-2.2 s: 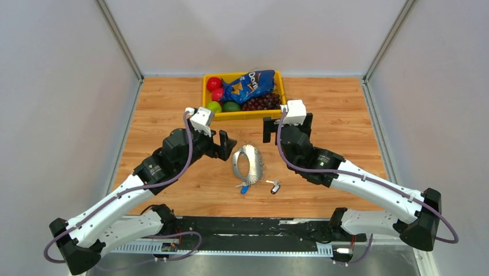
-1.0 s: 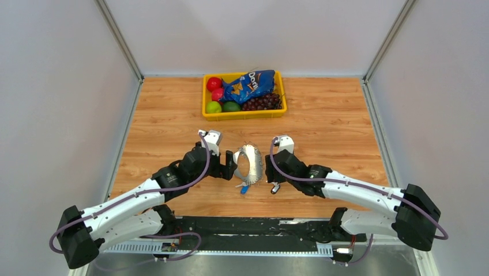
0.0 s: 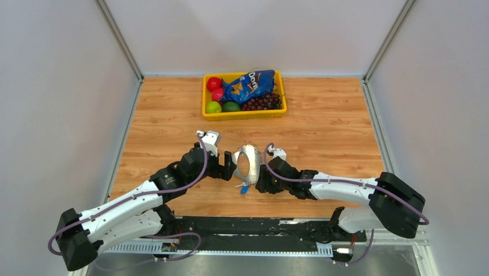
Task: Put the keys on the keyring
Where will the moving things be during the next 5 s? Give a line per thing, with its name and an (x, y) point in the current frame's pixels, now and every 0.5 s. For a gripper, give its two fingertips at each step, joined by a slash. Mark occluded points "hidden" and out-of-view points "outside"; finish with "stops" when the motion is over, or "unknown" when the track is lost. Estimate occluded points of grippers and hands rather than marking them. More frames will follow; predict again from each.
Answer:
large metal keyring with blue and green tagged keys: (248, 164) (248, 164) (248, 164) (248, 164) (248, 164) (251, 164) (256, 167) (255, 172) (251, 177) (248, 183) (244, 186)
robot's left gripper: (217, 159)/(235, 165) (217, 159)/(235, 165) (216, 158)/(235, 164) (216, 159)/(235, 165) (216, 159)/(235, 165) (218, 159)/(236, 166) (223, 158)/(239, 166) (228, 153)/(242, 164) (230, 151)/(241, 164) (239, 154)/(246, 172) (243, 168)/(243, 179)
robot's right gripper: (256, 187)/(265, 186) (256, 187)/(261, 187) (256, 186)/(260, 187) (257, 183)/(260, 184) (258, 184)/(258, 184) (262, 179)/(262, 179) (267, 167)/(267, 167) (261, 160)/(261, 160) (257, 163)/(257, 163) (252, 170)/(252, 170) (249, 174)/(249, 174)

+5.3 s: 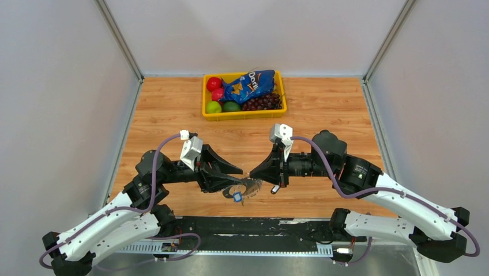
large metal keyring with blue and green tagged keys: (241, 189) (242, 191) (239, 189) (236, 186) (233, 181) (229, 177) (223, 176) (219, 175) (223, 179) (219, 178) (216, 177)
robot's left gripper: (242, 171)/(242, 181) (243, 167)/(242, 184) (244, 174)/(244, 176) (243, 174)/(243, 174) (235, 164)/(235, 164) (226, 155)/(226, 155) (222, 154)/(222, 154) (220, 154)/(220, 154) stops
robot's right gripper: (250, 174)/(250, 174) (246, 175)/(246, 175) (245, 175)/(245, 175) (245, 177)/(245, 173) (250, 173)/(252, 162) (238, 167)/(239, 160) (224, 166)/(225, 161) (223, 164)/(224, 159) stops

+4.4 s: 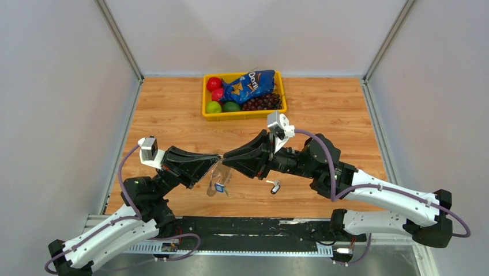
large metal keyring with blue and green tagged keys: (219, 178) (216, 177) (218, 177) (222, 179) (228, 194) (229, 211) (226, 211) (224, 213) (222, 216) (223, 209) (222, 199)
robot's left gripper: (219, 155)/(219, 155) (218, 155)/(218, 155) (218, 155)/(218, 155) (218, 157)/(218, 157) (205, 159)/(205, 178) (223, 175)/(222, 192) (222, 189)/(221, 204) (222, 193)/(221, 202) (221, 197)/(221, 198) (222, 194)/(222, 194) (220, 184)/(220, 184)
robot's right gripper: (223, 160)/(224, 155) (221, 162)/(222, 158) (219, 162)/(220, 161) (219, 163)/(219, 163) (228, 181)/(228, 181) (232, 205)/(232, 205) (227, 204)/(227, 204) (223, 202)/(223, 202) (222, 200)/(222, 200) (223, 197)/(223, 195) (237, 187)/(238, 174)

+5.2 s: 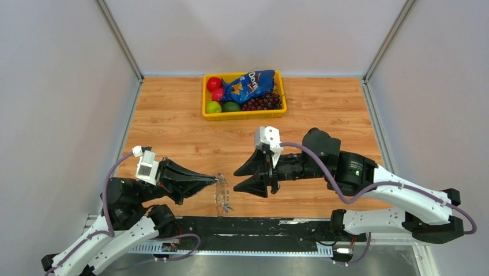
large metal keyring with blue and green tagged keys: (222, 194) (210, 182) (204, 176) (201, 178) (197, 181) (194, 182) (194, 182) (202, 190) (213, 200) (220, 208) (221, 209)
robot's left gripper: (216, 178)/(216, 178) (203, 159)/(203, 159) (196, 155)/(196, 155) (193, 156)/(193, 156) (189, 156)/(189, 156) (190, 157)/(190, 157) (189, 158)/(189, 158) (197, 158)/(195, 163) (201, 167)/(199, 183) (215, 181)/(213, 196) (214, 190)/(211, 206)
robot's right gripper: (234, 187)/(234, 174) (223, 180)/(224, 170) (207, 167)/(209, 159) (199, 164)/(201, 159) (195, 163)/(197, 158) (191, 165)/(193, 159) (192, 162)/(192, 162) (200, 167)/(200, 167) (217, 180)/(217, 180) (219, 198)/(219, 198) (219, 199)/(219, 199)

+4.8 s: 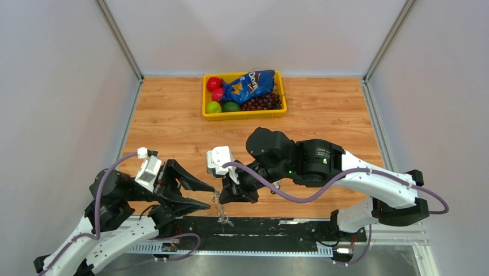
large metal keyring with blue and green tagged keys: (221, 209) (220, 210) (220, 210) (219, 203) (216, 196) (214, 197) stops
robot's left gripper: (214, 189)/(211, 205) (215, 193)/(213, 203) (215, 197)/(215, 197) (214, 190)/(214, 190) (212, 184)/(212, 184) (205, 181)/(205, 181) stops
robot's right gripper: (220, 199)/(220, 199) (218, 199)/(218, 199) (219, 198)/(219, 198) (231, 200)/(230, 185) (224, 192)/(225, 182) (217, 182)/(218, 172) (208, 183)/(209, 175) (203, 184)/(204, 178) (203, 183)/(203, 180) (203, 184)/(204, 180) (206, 187)/(206, 181)

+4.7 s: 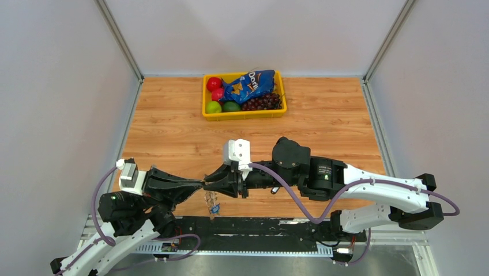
large metal keyring with blue and green tagged keys: (211, 199) (209, 198) (207, 197) (206, 199) (207, 199) (209, 199) (217, 201) (225, 199) (229, 195) (246, 185) (271, 174)
robot's left gripper: (203, 182)/(203, 182) (203, 181)/(203, 181) (202, 181)/(202, 181) (200, 181)/(200, 181) (199, 182)/(199, 182) (197, 178)/(197, 184) (195, 172)/(194, 189) (198, 171)/(198, 187) (198, 170)/(198, 186) (202, 166)/(203, 180) (227, 164)/(233, 175)
robot's right gripper: (204, 186)/(204, 181) (209, 188)/(210, 182) (206, 189)/(207, 183) (204, 187)/(205, 181) (202, 184)/(202, 184) (204, 185)/(204, 185) (219, 194)/(219, 194) (225, 193)/(225, 193) (231, 188)/(231, 188) (244, 175)/(244, 175) (285, 156)/(285, 156)

